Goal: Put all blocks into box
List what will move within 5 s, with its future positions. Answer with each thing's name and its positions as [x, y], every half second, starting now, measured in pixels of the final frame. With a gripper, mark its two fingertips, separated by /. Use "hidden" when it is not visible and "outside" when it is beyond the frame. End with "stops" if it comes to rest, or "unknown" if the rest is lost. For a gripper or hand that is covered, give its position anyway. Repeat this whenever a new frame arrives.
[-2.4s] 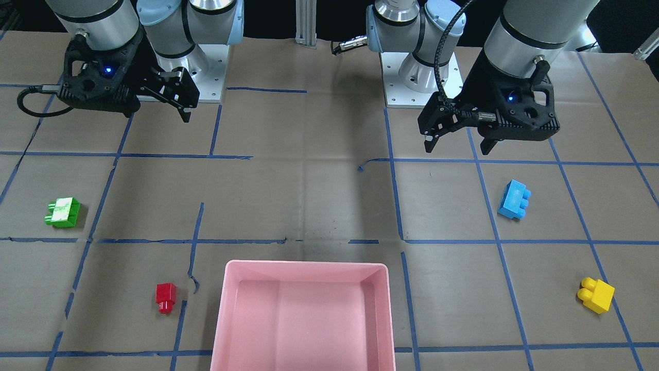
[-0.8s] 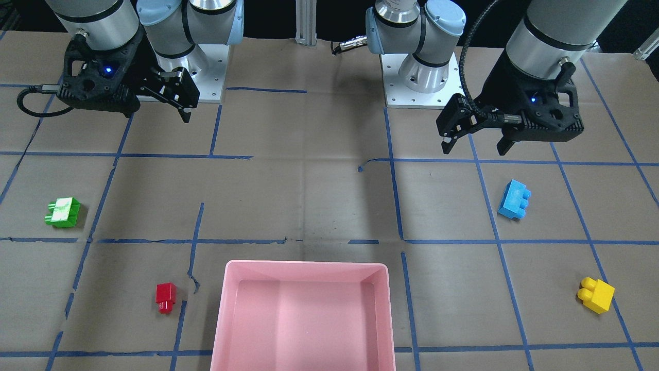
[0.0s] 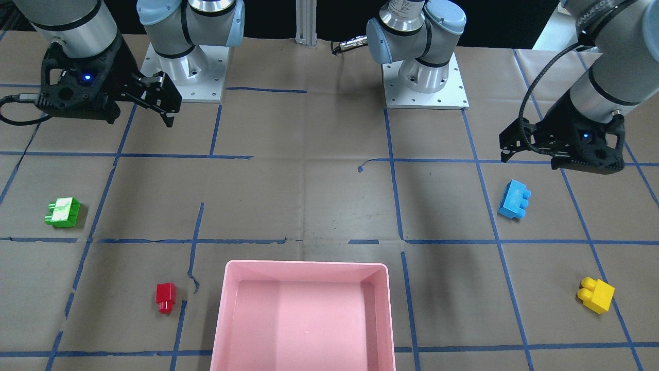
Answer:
blue block: [515, 200] [515, 200] [515, 200] [515, 201] [514, 202] [513, 203] [513, 204] [514, 204] [521, 205] [513, 216] [466, 255]
green block: [63, 212] [63, 212] [63, 212] [63, 212] [63, 212] [62, 213] [62, 214] [55, 216] [29, 220] [15, 224] [38, 227]
robot's left gripper: [550, 167]/[505, 160] [566, 192]/[525, 181] [551, 198]/[515, 185] [537, 203]/[503, 189] [533, 211]/[502, 195] [531, 211]/[500, 194] [528, 211]/[499, 195] [520, 209]/[502, 200] [518, 205]/[514, 203] [527, 212]/[522, 210] [485, 246]/[479, 244]
robot's right gripper: [166, 126]/[112, 122] [96, 134]/[43, 135] [61, 157]/[13, 161] [56, 187]/[12, 190] [65, 201]/[25, 201] [74, 206]/[37, 206] [79, 208]/[43, 208] [73, 210]/[49, 210] [47, 217]/[20, 217] [23, 220]/outside [57, 224]/[23, 222]

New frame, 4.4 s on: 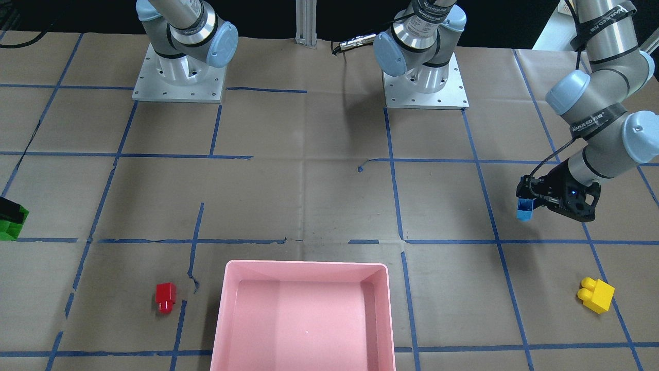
blue block: [525, 206] [477, 245] [430, 281] [382, 308] [334, 335] [316, 345] stops
green block: [9, 224] [33, 226] [57, 228] [84, 229] [110, 230] [162, 251] [230, 285] [264, 302] [277, 308] [287, 312] [287, 312]
robot's left gripper: [527, 208]/[521, 206] [502, 235]/[495, 234] [421, 287]/[414, 286] [369, 316]/[356, 314] [398, 308]/[356, 305] [506, 296]/[462, 287] [596, 284]/[554, 266] [622, 297]/[581, 277] [614, 298]/[576, 278] [602, 295]/[576, 282] [592, 291]/[585, 288]
robot's right gripper: [22, 219]/outside [49, 224]/[16, 222] [87, 221]/[53, 217] [116, 221]/[82, 215] [127, 221]/[93, 216] [189, 230]/[157, 222] [255, 271]/[224, 263] [285, 297]/[250, 290] [283, 293]/[238, 283] [228, 282]/[178, 277] [186, 282]/[136, 287]

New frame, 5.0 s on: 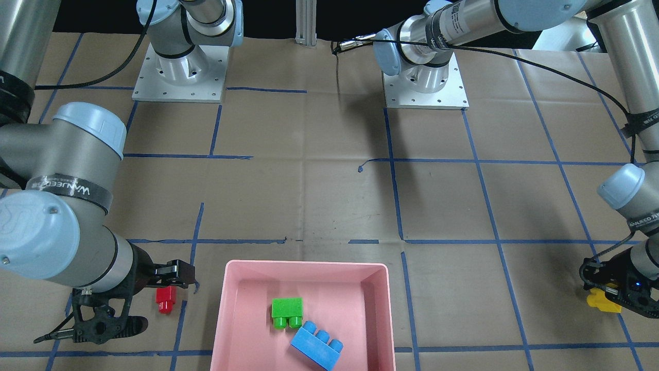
yellow block: [604, 298] [590, 293] [518, 292] [457, 295] [402, 300] [347, 305] [325, 307] stops
red block: [166, 298] [166, 298] [166, 298] [158, 296] [146, 294] [133, 292] [164, 295] [222, 303] [281, 311] [286, 320] [287, 330]
robot's left gripper: [592, 291]/[585, 288] [576, 284]/[569, 282] [509, 282]/[502, 281] [406, 285]/[398, 285] [358, 286]/[345, 286] [378, 281]/[338, 278] [419, 241]/[370, 241] [450, 192]/[398, 193] [481, 143]/[428, 141] [484, 126]/[433, 124] [486, 121]/[434, 119]
robot's right gripper: [186, 283]/[136, 289] [181, 294]/[137, 299] [179, 297]/[136, 302] [176, 298]/[146, 301] [168, 300]/[153, 302] [148, 301]/[130, 302] [178, 288]/[159, 287] [259, 285]/[242, 282] [285, 297]/[249, 290] [263, 299]/[216, 292] [205, 257]/[152, 254]

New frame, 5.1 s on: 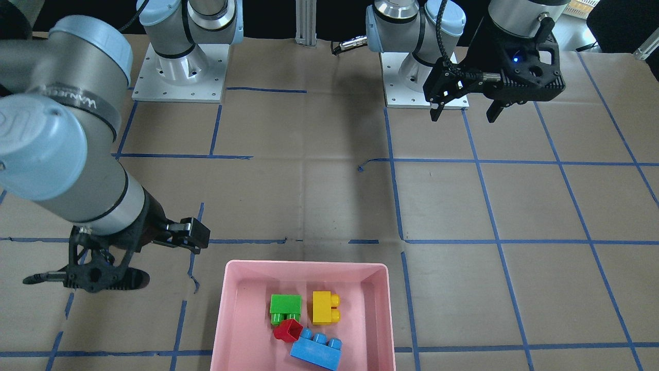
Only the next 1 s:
robot's right gripper: [201, 250]/[147, 248] [184, 170]/[129, 166] [185, 143]/[132, 139]

